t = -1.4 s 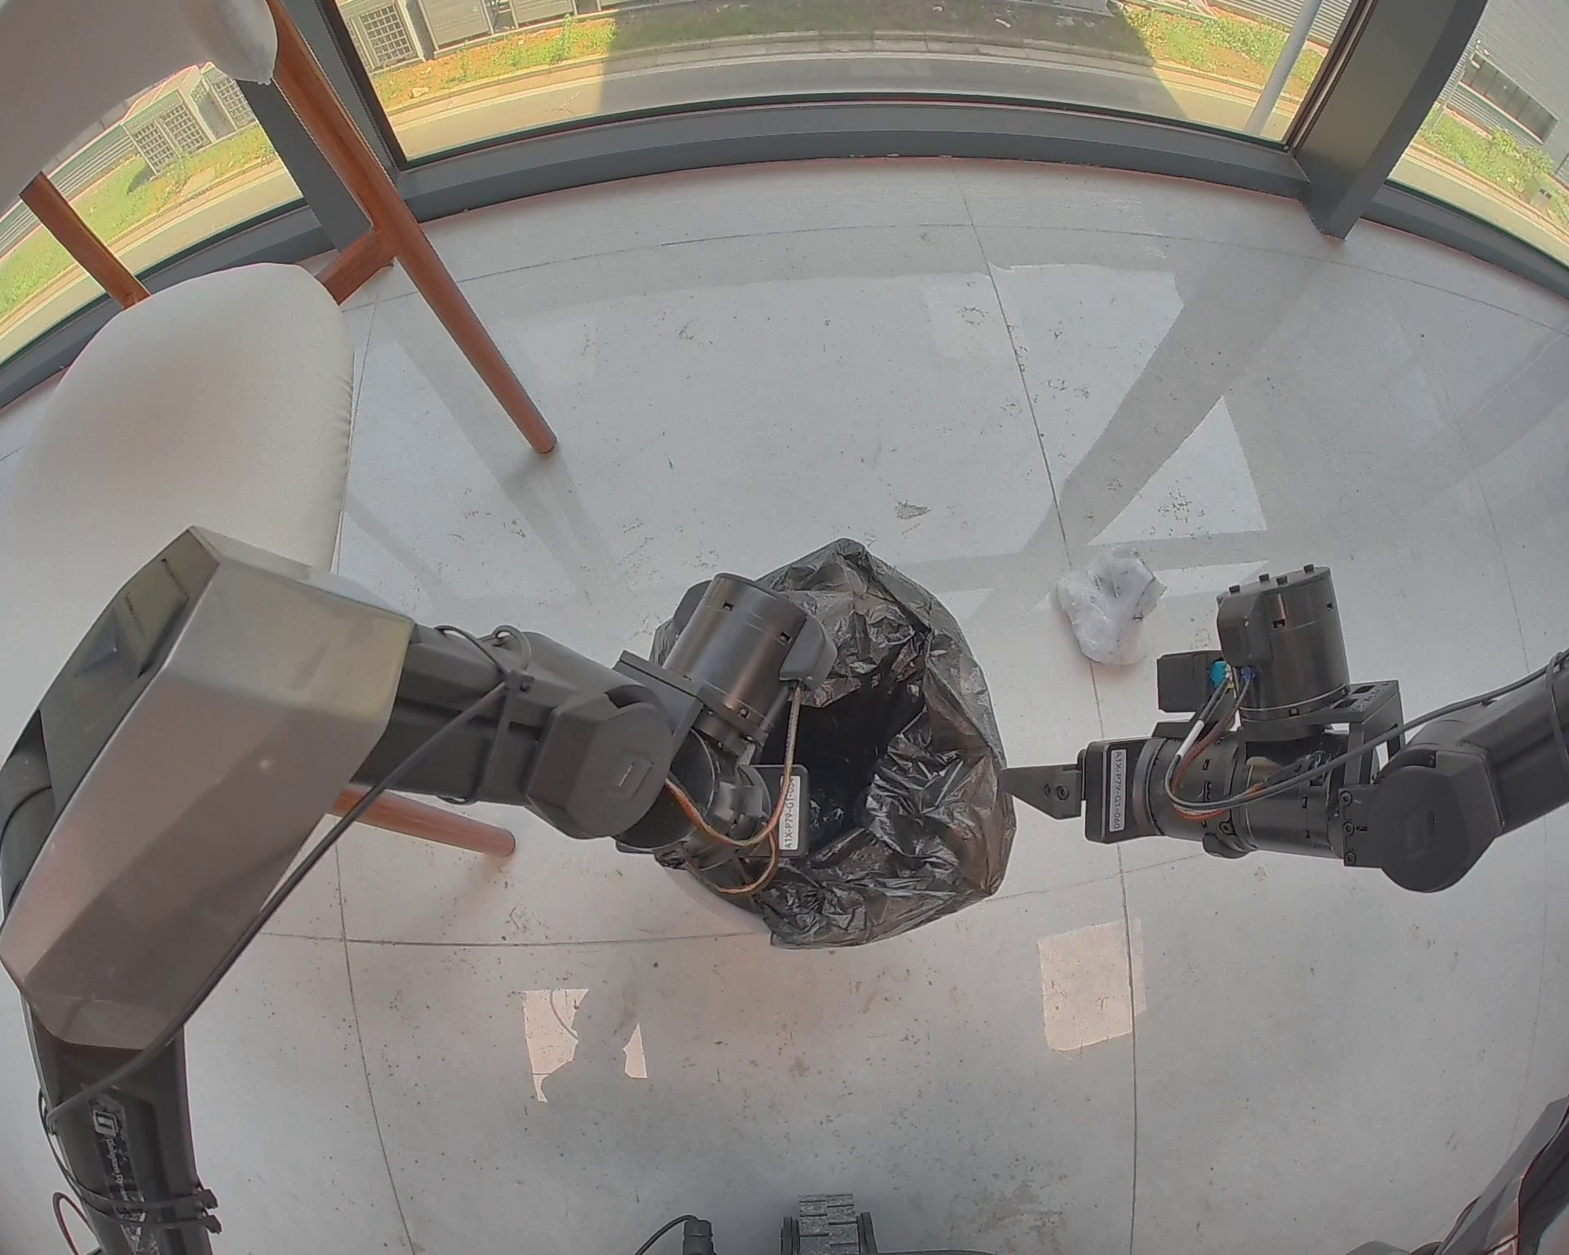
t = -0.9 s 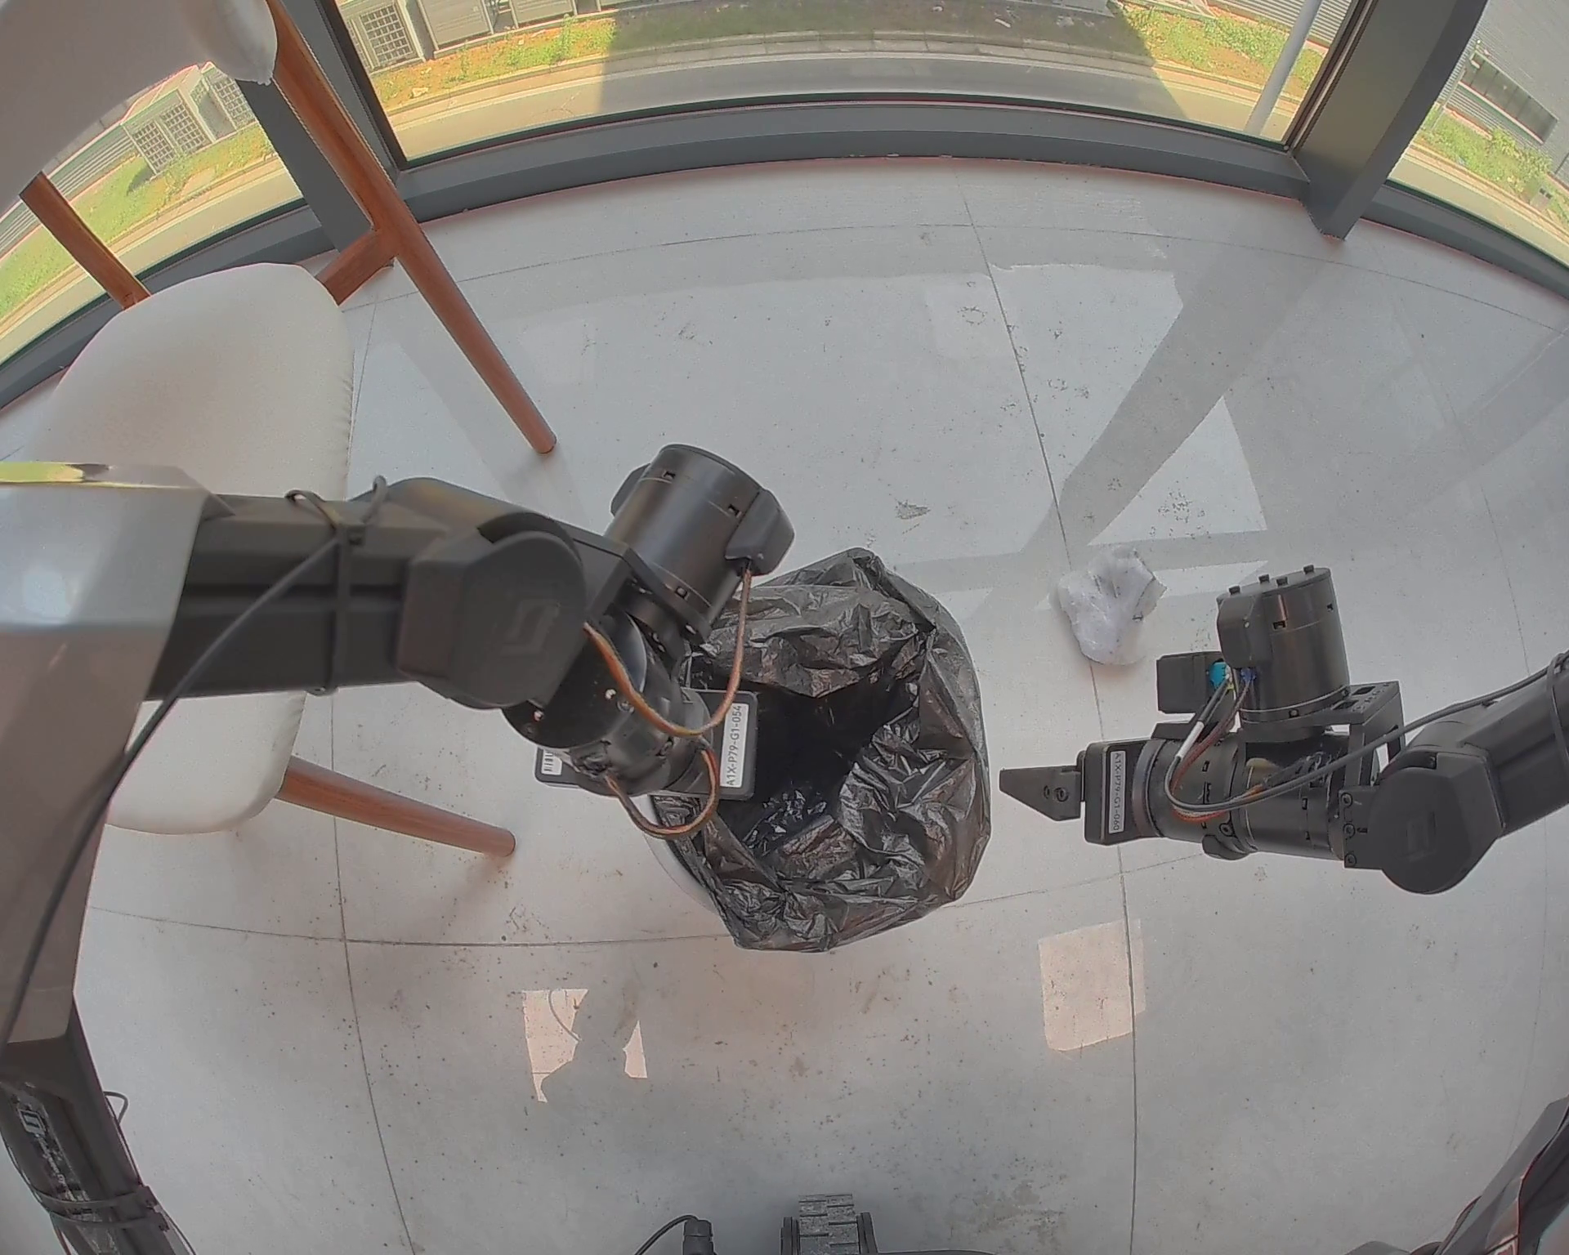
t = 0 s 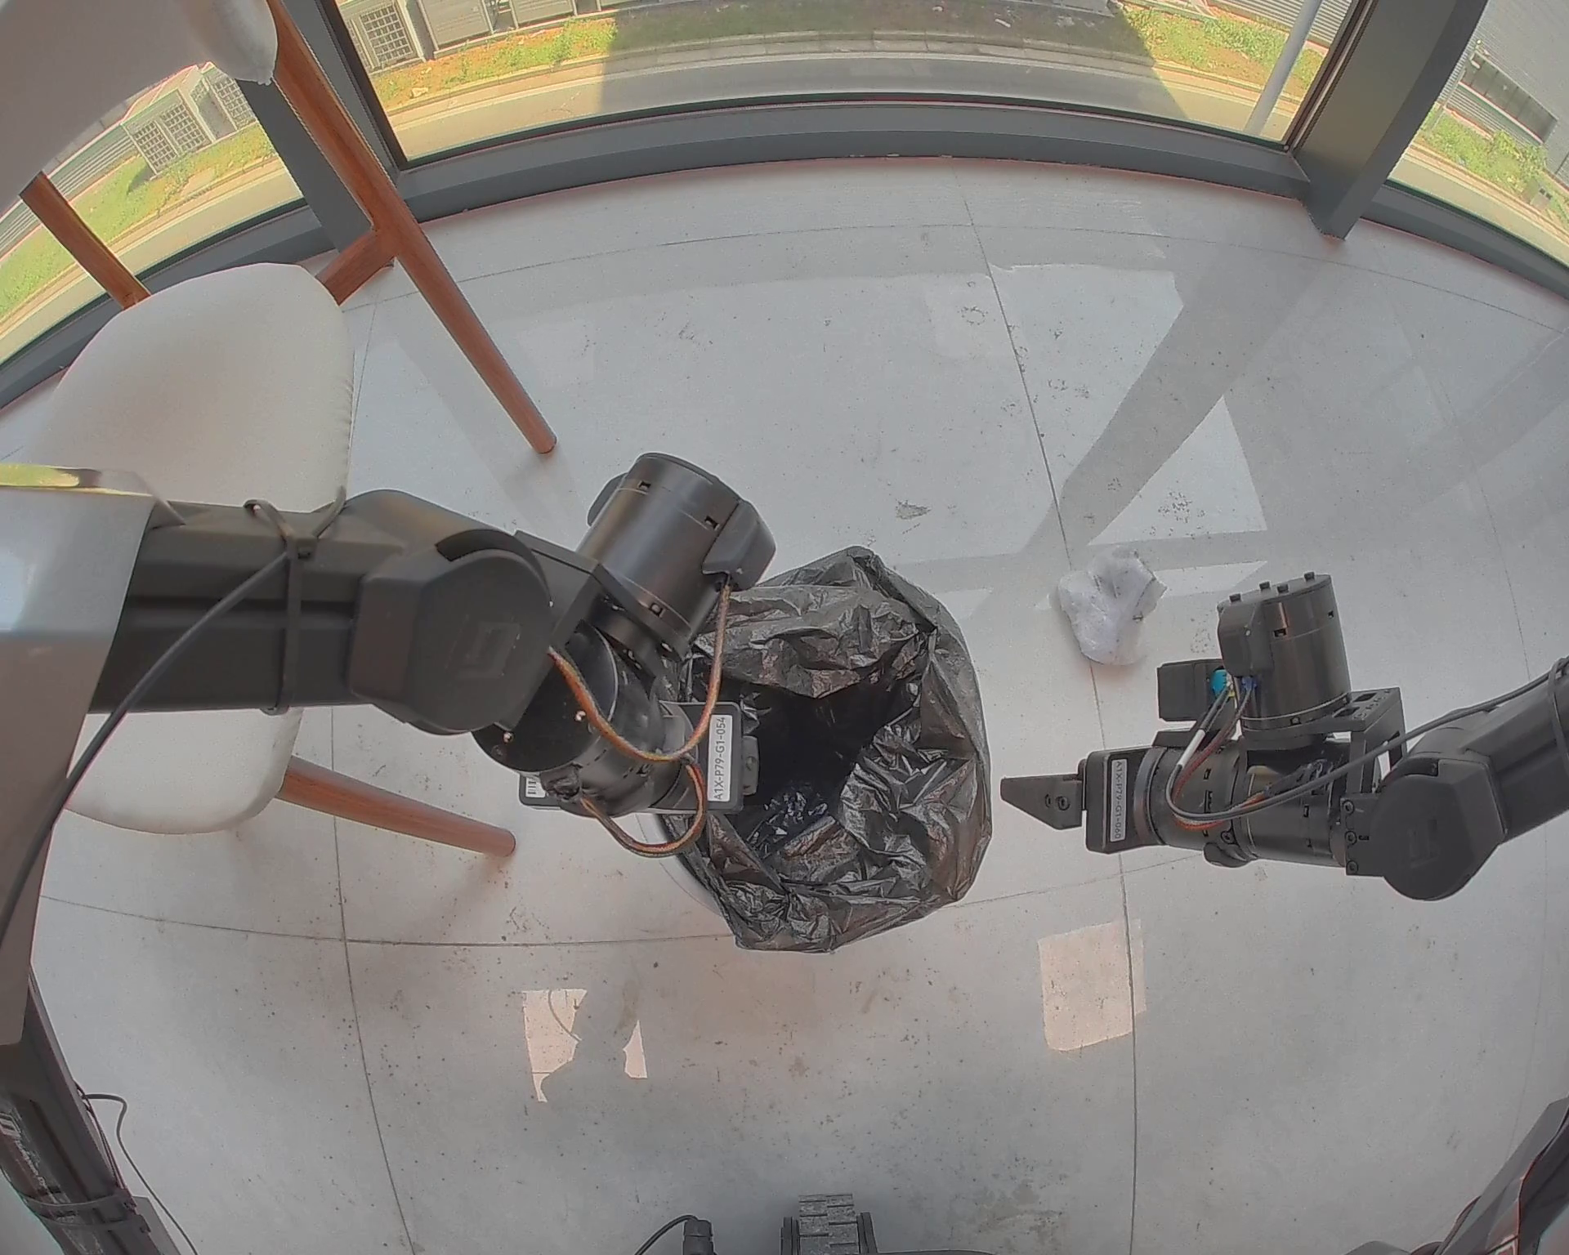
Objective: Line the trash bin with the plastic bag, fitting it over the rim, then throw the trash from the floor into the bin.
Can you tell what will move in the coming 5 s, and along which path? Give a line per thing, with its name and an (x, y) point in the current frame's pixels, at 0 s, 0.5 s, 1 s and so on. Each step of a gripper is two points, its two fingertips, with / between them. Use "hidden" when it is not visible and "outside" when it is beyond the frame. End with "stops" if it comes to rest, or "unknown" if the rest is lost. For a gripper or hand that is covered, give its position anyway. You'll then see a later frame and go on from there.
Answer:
robot's left gripper: (596, 780)/(732, 783) (642, 780)/(791, 779) (668, 783)/(809, 782) (652, 777)/(792, 789) (682, 785)/(789, 795) (721, 812)/(727, 813) (690, 778)/(695, 779) (627, 812)/(633, 814) (578, 838)/(584, 841) (597, 846)/(606, 849) (541, 833)/(690, 881)

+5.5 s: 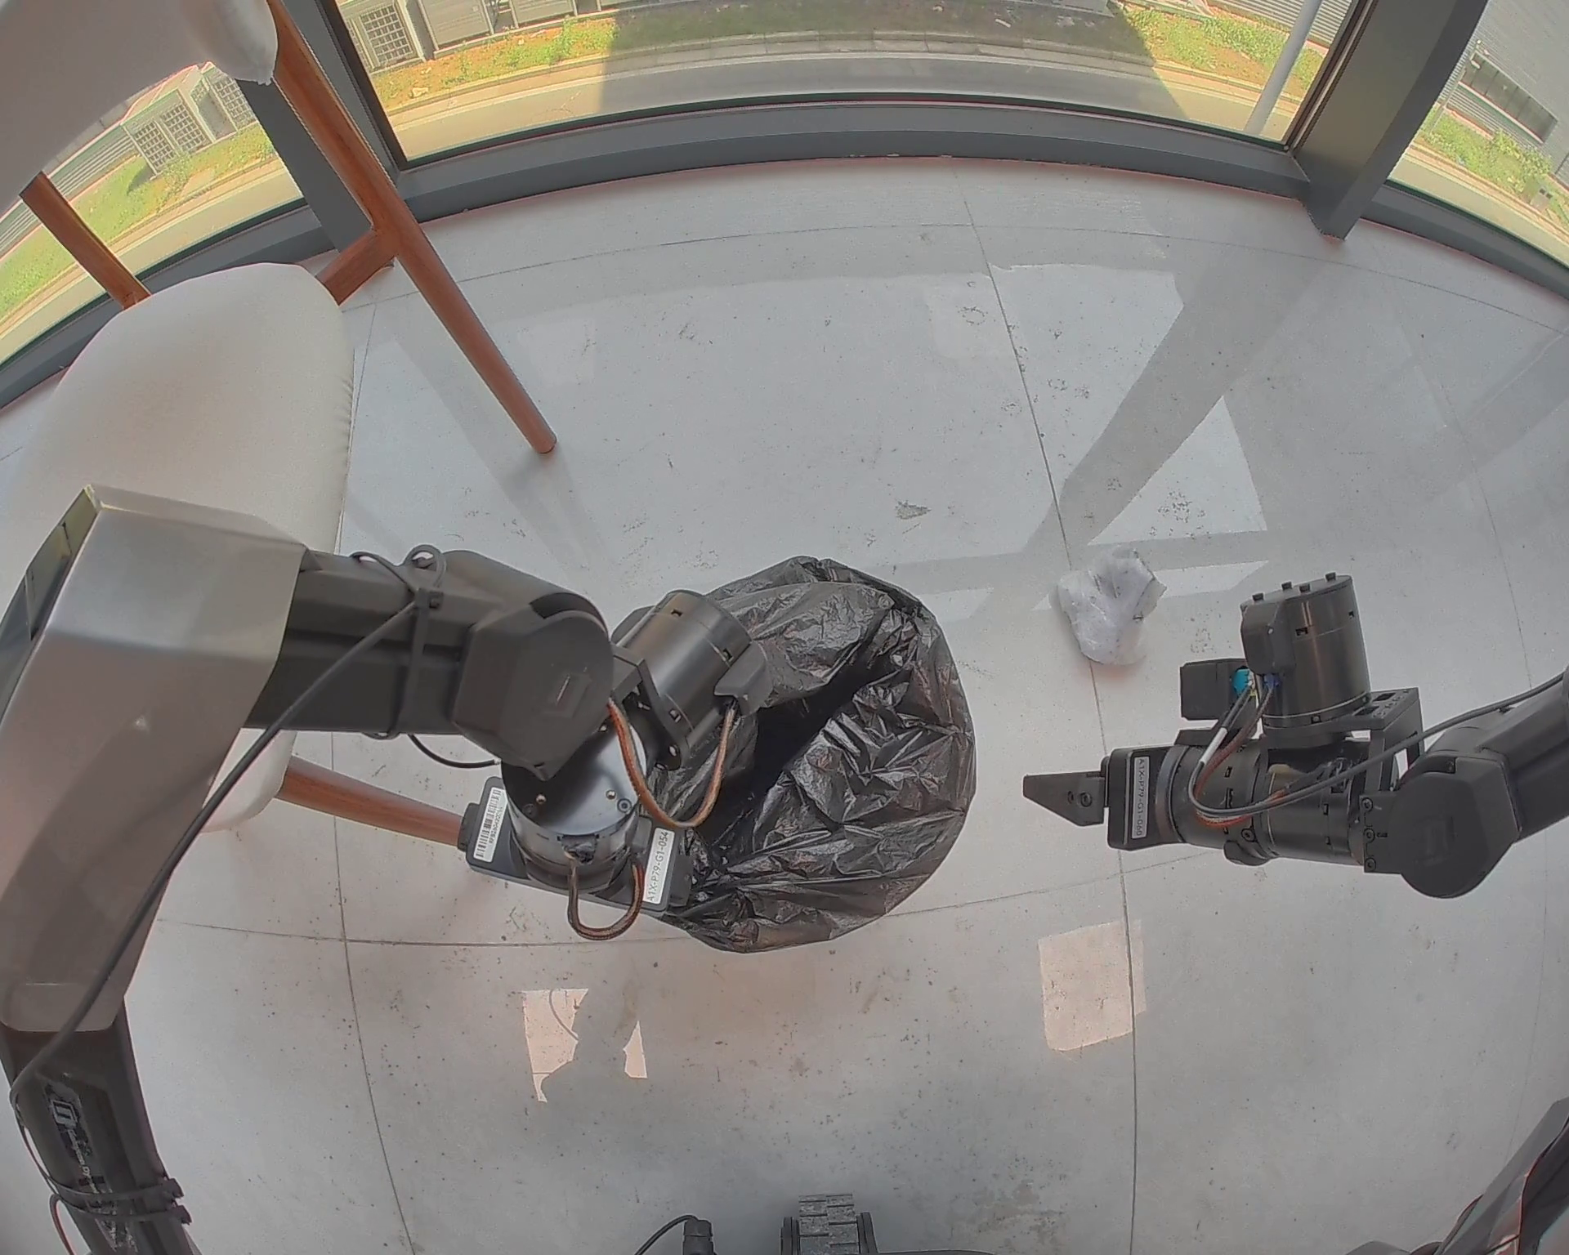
robot's left gripper: (501, 856)/(645, 895) (526, 871)/(667, 897) (542, 809)/(694, 815) (586, 745)/(735, 744) (554, 698)/(693, 689) (537, 741)/(684, 729) (563, 845)/(701, 756) (647, 872)/(757, 754) (642, 921)/(750, 811) (675, 920)/(771, 815) (718, 873)/(723, 868)
robot's right gripper: (1031, 792)/(1144, 781) (1035, 795)/(1148, 784) (1036, 796)/(1148, 785) (1049, 804)/(1161, 793) (1059, 800)/(1170, 789) (1063, 802)/(1174, 792) (1070, 794)/(1181, 785) (1088, 755)/(1195, 769) (1098, 743)/(1204, 762) (1103, 749)/(1209, 769) (1114, 758)/(1219, 778)

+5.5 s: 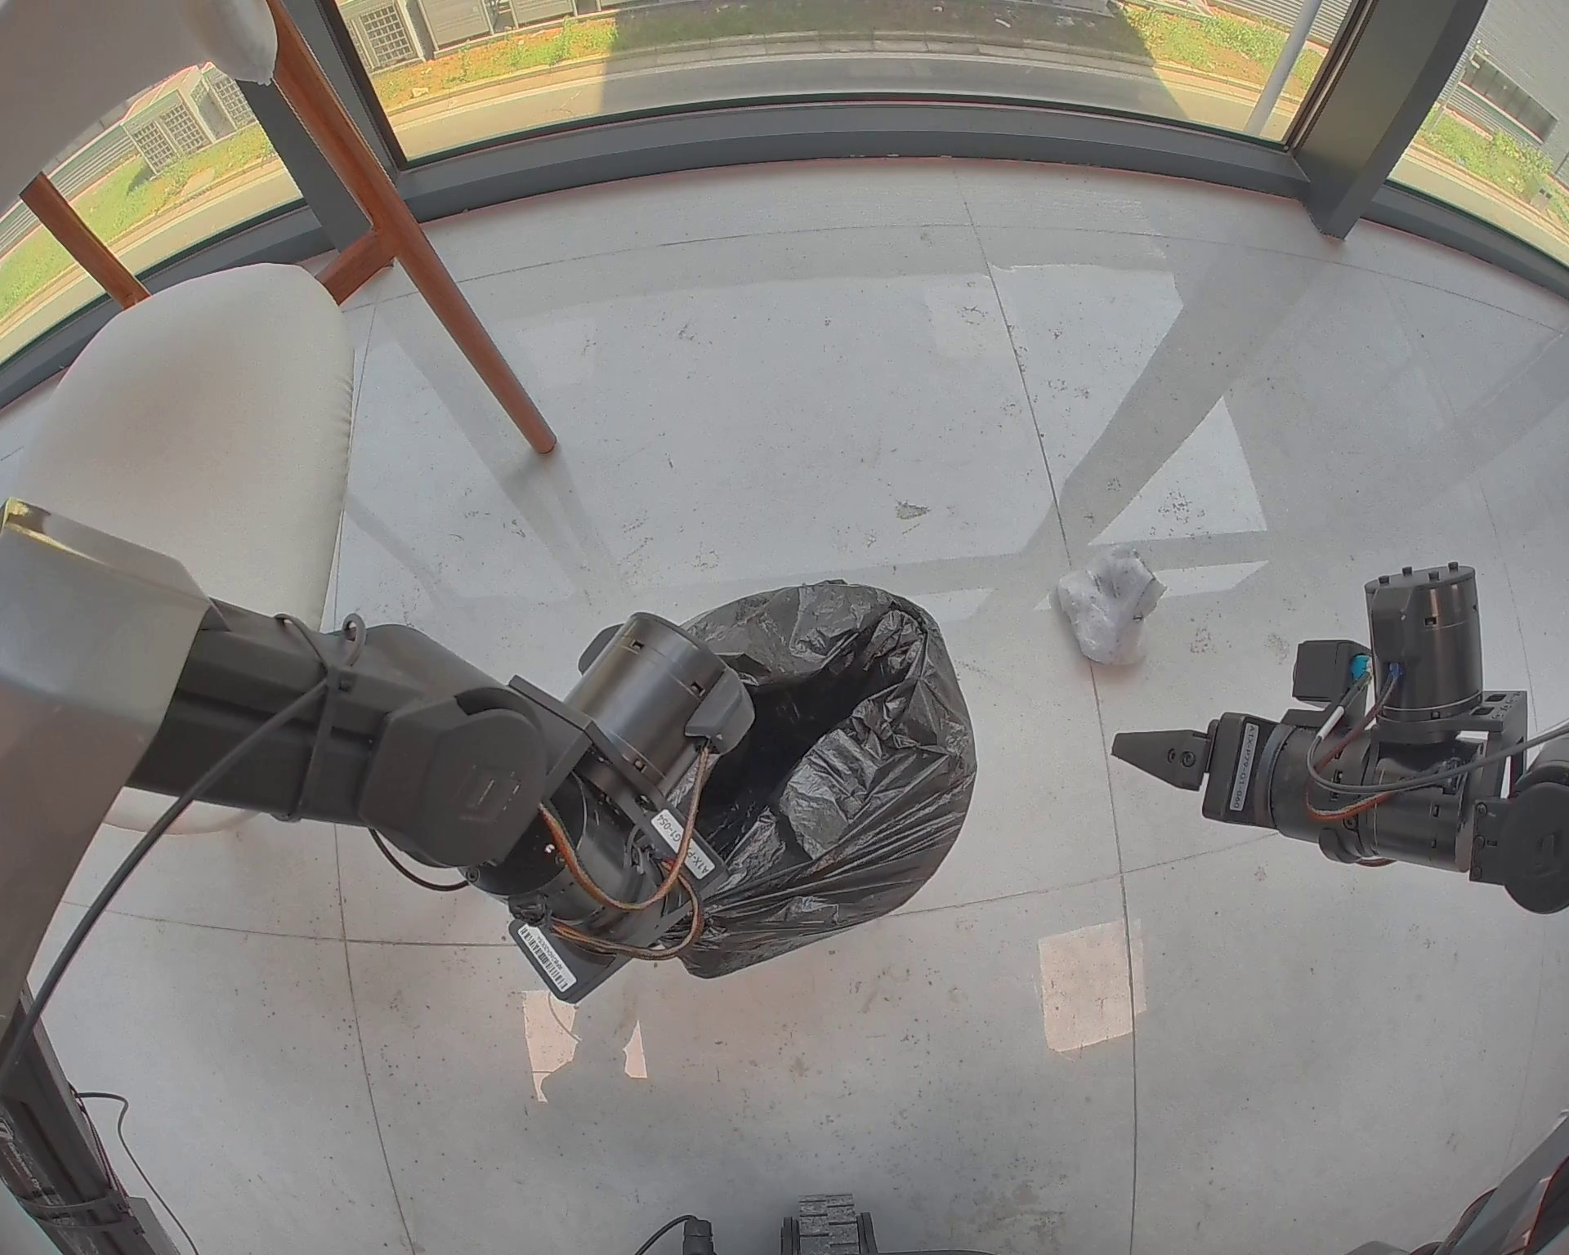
black plastic bag: (782, 775) (787, 775) (784, 772) (782, 767) (781, 767) (774, 767) (767, 767) (753, 785) (775, 851) (775, 905) (690, 911)
crumpled white trash: (1108, 605) (1108, 605) (1108, 605) (1108, 605) (1107, 606) (1104, 606) (1100, 607) (1095, 621) (1112, 668) (1115, 707) (1061, 716)
robot's left gripper: (654, 934)/(660, 930) (630, 966)/(692, 916) (565, 994)/(680, 913) (515, 974)/(616, 887) (578, 874)/(670, 768) (544, 839)/(641, 703) (482, 793)/(598, 673) (407, 729)/(536, 652) (355, 710)/(478, 635) (362, 696)/(474, 620) (354, 674)/(464, 590)
robot's right gripper: (1119, 754)/(1223, 775) (1125, 757)/(1229, 778) (1146, 772)/(1248, 792) (1159, 773)/(1260, 794) (1180, 775)/(1277, 798) (1245, 786)/(1335, 815) (1254, 727)/(1344, 740) (1247, 734)/(1336, 738) (1202, 739)/(1295, 735) (1184, 734)/(1275, 728) (1156, 720)/(1245, 715)

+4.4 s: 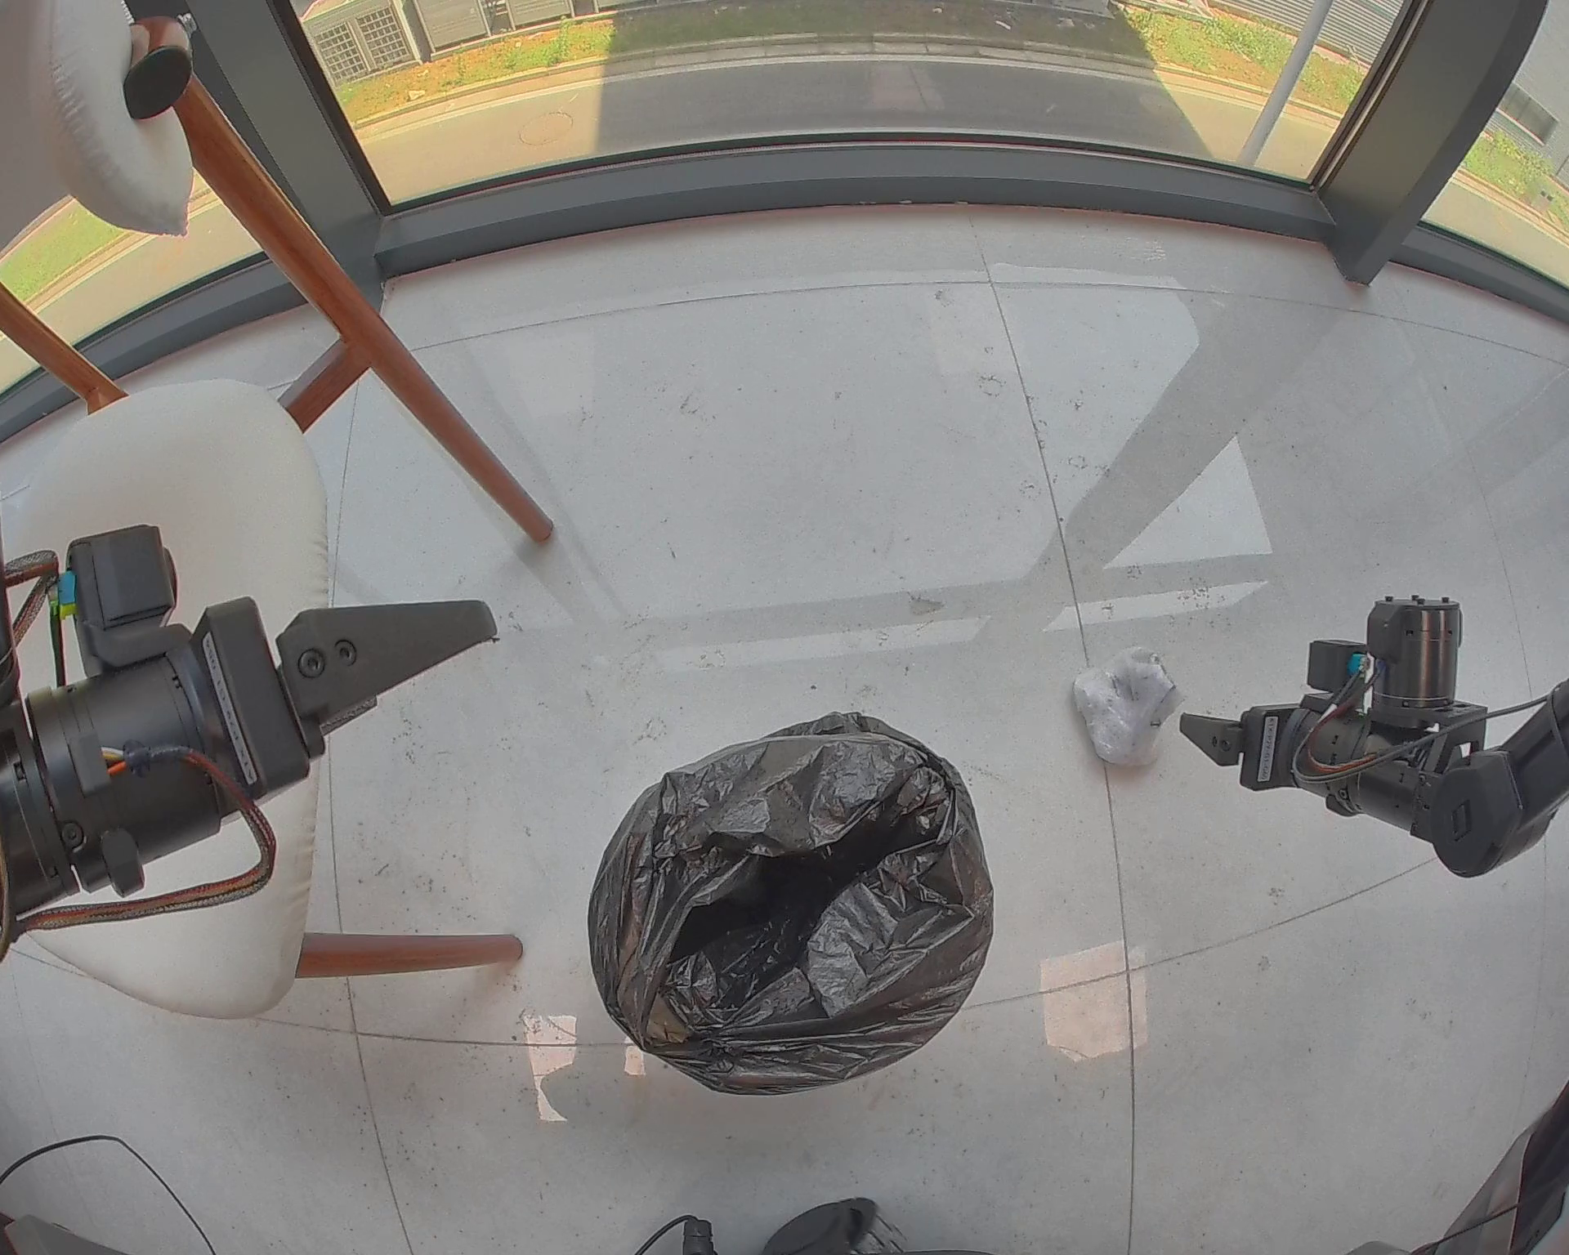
black plastic bag: (792, 904) (709, 909) (618, 917) (615, 924) (629, 925) (644, 926) (702, 928) (809, 934) (857, 938) stops
crumpled white trash: (1125, 706) (1074, 713) (1010, 726) (1010, 730) (1010, 690) (1010, 649) (967, 750) (896, 963) (883, 978) (870, 940) (863, 939)
robot's left gripper: (364, 695)/(477, 619) (358, 692)/(469, 615) (342, 631)/(437, 504) (317, 650)/(412, 537) (281, 655)/(369, 545) (270, 634)/(360, 528) (284, 636)/(383, 547) (379, 726)/(478, 686) (378, 734)/(477, 698) (324, 669)/(407, 605) (121, 688)/(195, 619)
robot's right gripper: (1187, 728)/(1279, 723) (1165, 732)/(1255, 726) (1072, 707)/(1162, 698) (989, 721)/(1079, 701) (1020, 727)/(1026, 726) (1057, 580)/(1063, 581) (991, 728)/(999, 730) (925, 949)/(934, 945) (904, 1002)/(977, 966) (1025, 873)/(1134, 853) (1427, 681)/(1486, 726)

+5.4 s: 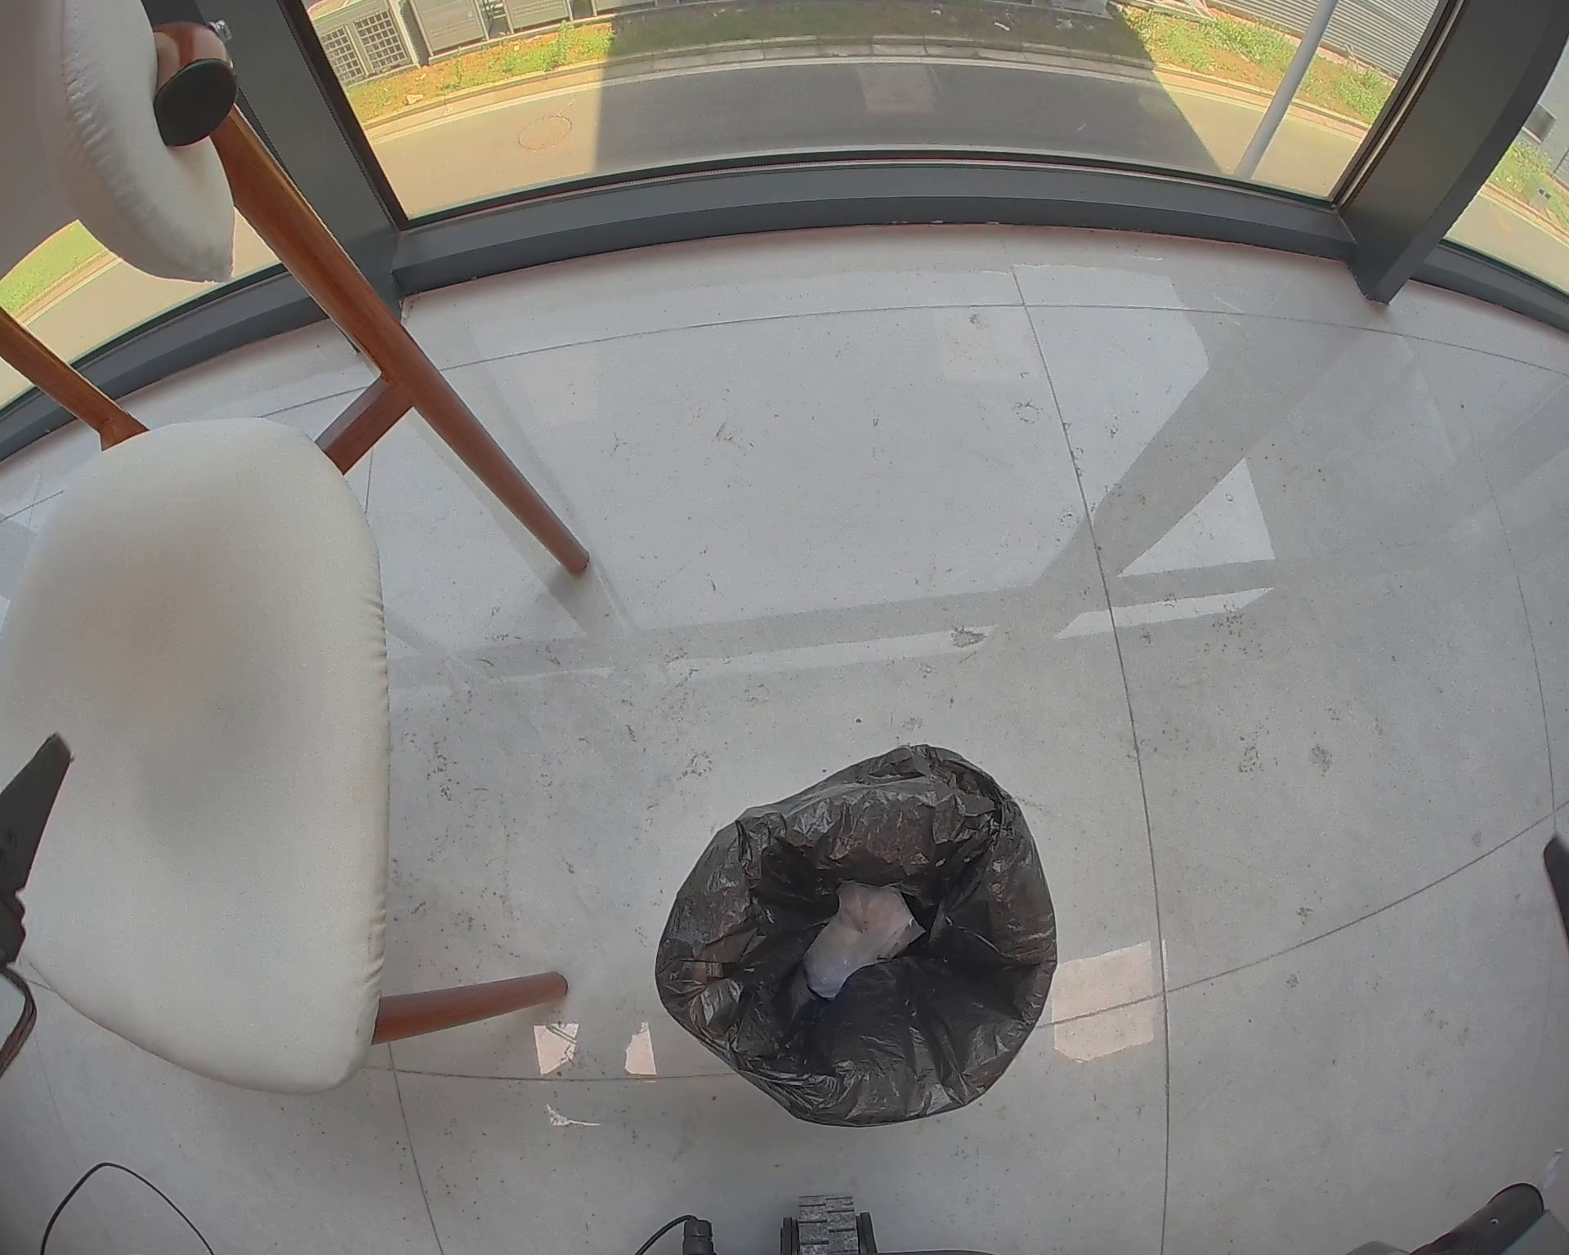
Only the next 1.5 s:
robot's left gripper: outside/(57, 748) (30, 1042)/(110, 1044) (84, 1065)/(198, 1122) (73, 1060)/(184, 1111)
robot's right gripper: (1549, 849)/outside (1481, 1042)/(1562, 991) stops

